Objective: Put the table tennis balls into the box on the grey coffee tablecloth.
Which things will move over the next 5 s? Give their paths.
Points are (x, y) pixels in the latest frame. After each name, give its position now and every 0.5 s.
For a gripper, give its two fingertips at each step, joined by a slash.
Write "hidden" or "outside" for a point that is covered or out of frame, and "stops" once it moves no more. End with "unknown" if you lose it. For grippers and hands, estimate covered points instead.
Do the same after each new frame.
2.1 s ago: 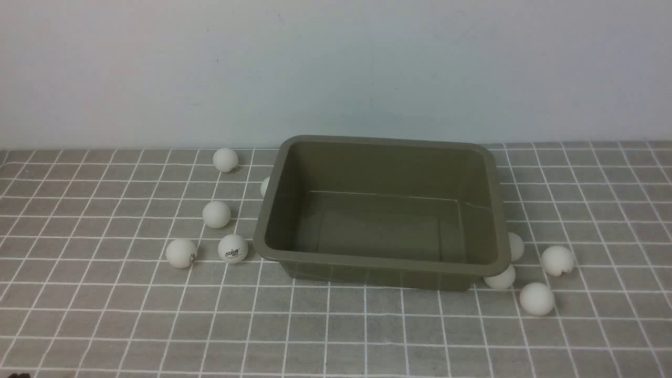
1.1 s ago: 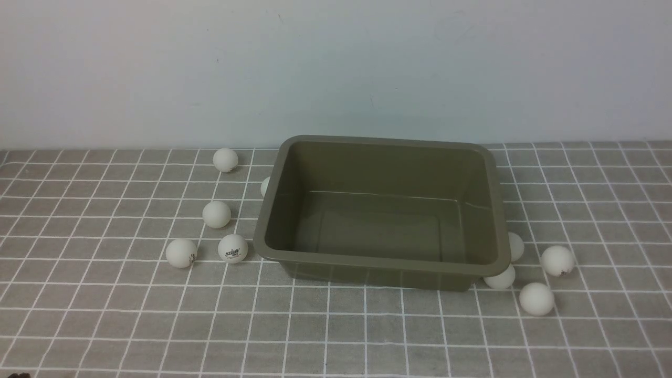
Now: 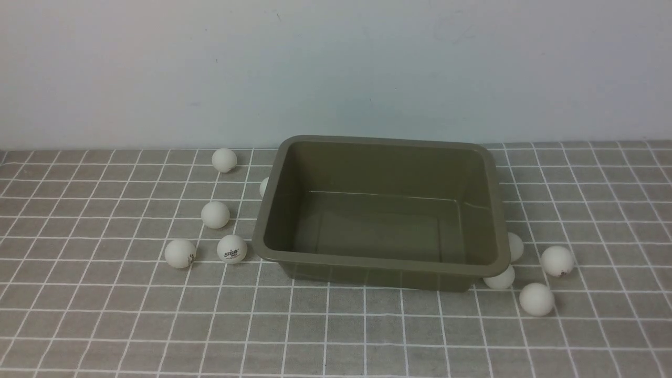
white table tennis ball: (181, 253) (181, 253) (181, 253) (181, 253) (182, 253) (183, 250) (178, 233) hidden (328, 229) (356, 219) (386, 216)
white table tennis ball: (232, 249) (232, 249) (232, 249) (232, 249) (238, 250) (253, 252) (268, 254) stops
white table tennis ball: (558, 260) (558, 260) (558, 260) (558, 260) (558, 260) (558, 260) (558, 260) (558, 260) (558, 260) (563, 260) (543, 253)
robot's left gripper: outside (102, 265)/(102, 265) (144, 227)/(146, 228) (155, 251)/(194, 253) (163, 241)/(202, 245) (178, 257)/(209, 261) (170, 206)/(195, 210) (303, 186)/(327, 196) (298, 177)/(345, 193) (130, 105)/(131, 105) (117, 160)/(118, 160)
robot's right gripper: outside outside outside outside outside outside outside (668, 242)/outside (565, 249)/(612, 258) (547, 264)/(591, 269) (575, 237)/(605, 240)

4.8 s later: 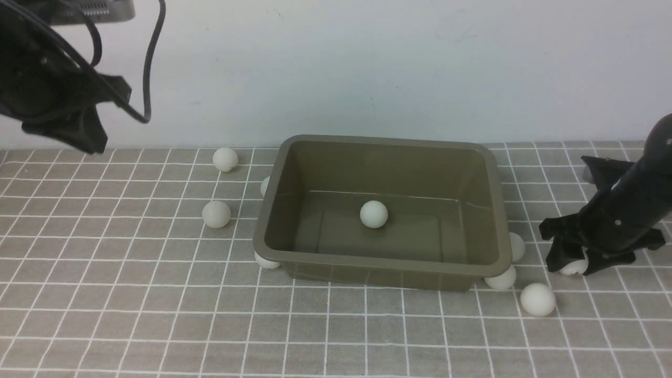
white table tennis ball: (374, 214) (403, 217) (426, 223) (432, 227) (427, 225) (418, 225) (405, 227) (393, 229) (395, 226) (401, 222) (403, 220)
white table tennis ball: (216, 214) (216, 214) (216, 214) (212, 188) (201, 123) (232, 126) (291, 176) (349, 225) (365, 236) (370, 236) (372, 236)
white table tennis ball: (572, 260) (500, 243) (457, 241) (456, 250) (455, 239) (454, 233) (453, 230) (453, 226) (452, 216) (452, 204) (452, 199)
white table tennis ball: (537, 299) (537, 299) (537, 299) (537, 299) (537, 299) (546, 283) (561, 256) (576, 229) (491, 237) (382, 254) (314, 249)
robot's left gripper: (99, 147)/(100, 147) (166, 191)/(168, 191) (191, 198)/(228, 204) (200, 210)/(230, 220) (192, 191)/(215, 198) (276, 127)/(301, 133) (294, 182)/(337, 199) (215, 107)/(216, 107) (203, 236)/(204, 236) (211, 147)/(213, 147) (212, 149)/(238, 153)
robot's right gripper: (558, 265)/(585, 268) (495, 166)/(525, 167) (446, 174)/(500, 170) (499, 96)/(558, 84) (583, 67)/(626, 57) (614, 278)/(636, 277) (527, 303)/(576, 296) (557, 273)/(588, 271) (458, 163)/(488, 160) (447, 154)/(498, 148) (464, 138)/(507, 132)

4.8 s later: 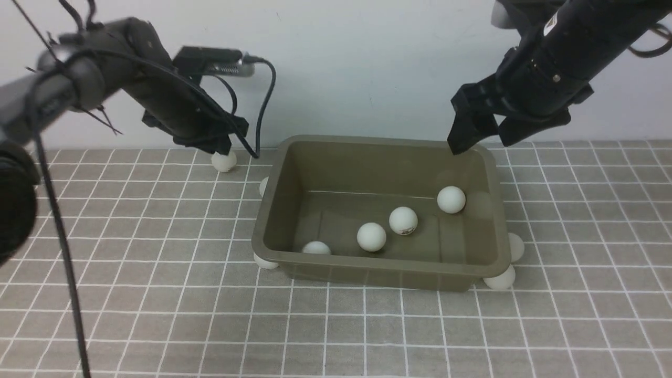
white table tennis ball: (225, 160) hidden hidden (307, 178) (335, 189) (381, 197) (416, 201) (409, 201) (399, 201) (408, 201) (418, 203)
white table tennis ball: (316, 254) (310, 239) (312, 224) (314, 221) (303, 252) (304, 259) (310, 260) (326, 259) (343, 257) (356, 262) (363, 269)
white table tennis ball: (509, 247) (509, 247) (509, 247) (509, 247) (509, 247) (509, 247) (525, 249) (489, 246) (448, 241) (457, 233) (468, 233)
white table tennis ball: (500, 275) (500, 275) (500, 275) (500, 275) (500, 275) (500, 275) (500, 275) (500, 275) (500, 275) (520, 276) (563, 277)
olive green plastic box: (382, 212) (382, 212) (382, 212) (382, 212) (382, 212) (382, 212) (382, 212) (382, 212) (382, 212) (389, 214) (402, 217)
robot's left gripper: (220, 148)/(229, 149) (216, 161)/(244, 166) (191, 113)/(214, 118) (288, 133)/(311, 139) (270, 137)/(289, 143) (240, 99)/(240, 99) (239, 98)/(239, 98) (239, 99)/(239, 99) (167, 149)/(167, 149) (171, 205)/(171, 205) (176, 204)/(176, 205)
robot's right gripper: (457, 143)/(500, 138) (467, 135)/(511, 128) (506, 102)/(549, 91) (545, 125)/(577, 117) (552, 230)/(580, 235) (508, 230)/(547, 241) (504, 248)/(537, 258) (545, 179)/(574, 186) (444, 182)/(491, 182) (491, 184)/(494, 184) (499, 228)/(499, 228)

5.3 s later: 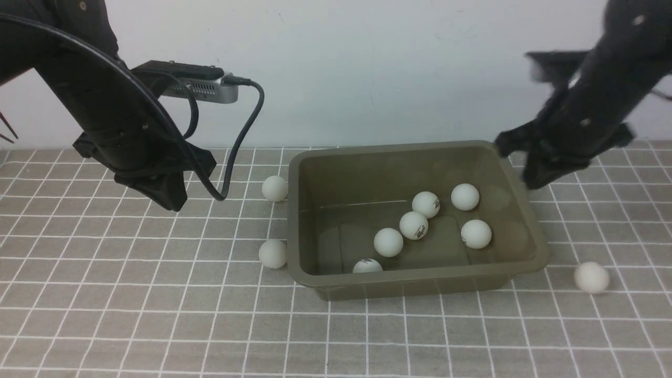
white table tennis ball: (591, 277) hidden hidden hidden hidden hidden hidden hidden hidden (413, 252) (405, 255)
robot's left gripper: (178, 204)/(178, 204) (179, 203)/(179, 203) (179, 203)/(179, 203) (179, 203)/(179, 203) (182, 203)/(182, 203) (187, 203)/(188, 203) (191, 202)/(191, 202) (189, 195)/(189, 196) (175, 164)/(175, 164) (185, 178)/(185, 178) (250, 245)/(270, 253)
robot's right gripper: (534, 183)/(534, 183) (654, 254)/outside outside outside outside outside outside outside (508, 150)/(536, 151) (478, 180)/(523, 170) (593, 235)/(593, 235)

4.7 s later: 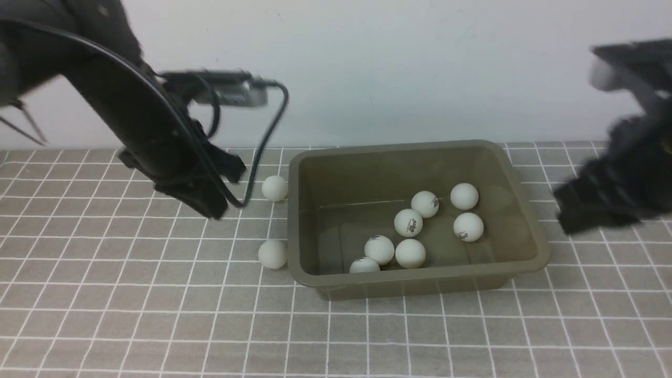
white table tennis ball: (272, 254) (272, 254) (265, 252) (271, 231) (336, 187) (366, 248) stops
white table tennis ball: (379, 250) (376, 243) (384, 240) (392, 239) (395, 238) stops
white table tennis ball: (274, 188) (274, 188) (274, 188) (274, 188) (274, 188) (274, 188) (274, 188) (270, 164) (262, 124) (302, 118) (332, 203)
white table tennis ball: (364, 272) (366, 272) (373, 272) (379, 273) (379, 273) (377, 275) (377, 275) (377, 275) (377, 275) (377, 275) (385, 276)
white table tennis ball: (411, 253) (401, 257) (407, 256) (416, 254) (419, 253) (421, 254) stops
robot's left gripper: (219, 215)/(221, 215) (254, 241)/(282, 255) (259, 254)/(285, 270) (236, 236)/(255, 249) (337, 175)/(362, 188) (242, 144)/(253, 146) (252, 159)/(275, 166) (262, 184)/(293, 191) (259, 184)/(279, 188) (300, 105)/(325, 112) (333, 163)/(372, 181)
robot's right gripper: (565, 219)/(574, 217) (590, 229)/(590, 229) (580, 209)/(580, 209) (579, 208)/(579, 208) (577, 202)/(577, 202) (576, 201)/(576, 201) (572, 201)/(572, 201) (572, 201)/(572, 201) (573, 201)/(573, 201) (614, 204)/(614, 204) outside

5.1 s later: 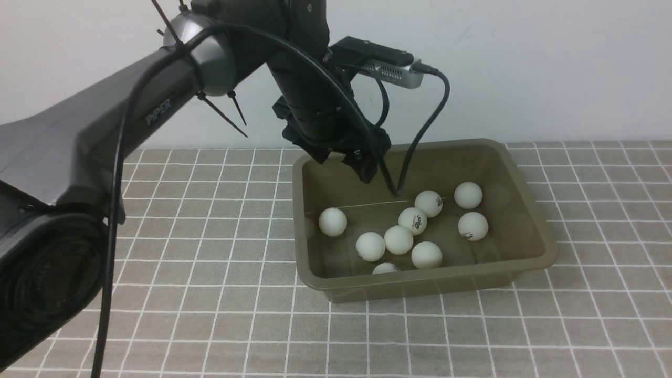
white table tennis ball: (333, 222) (332, 208) stops
white table tennis ball: (386, 276) (403, 272) (410, 270) stops
robot's left gripper: (332, 161)/(370, 177) (332, 99)/(332, 99) (259, 69)/(259, 69) (201, 171)/(201, 171) (196, 153)/(196, 153) (193, 156)/(193, 156) (7, 290)/(7, 290) outside stops

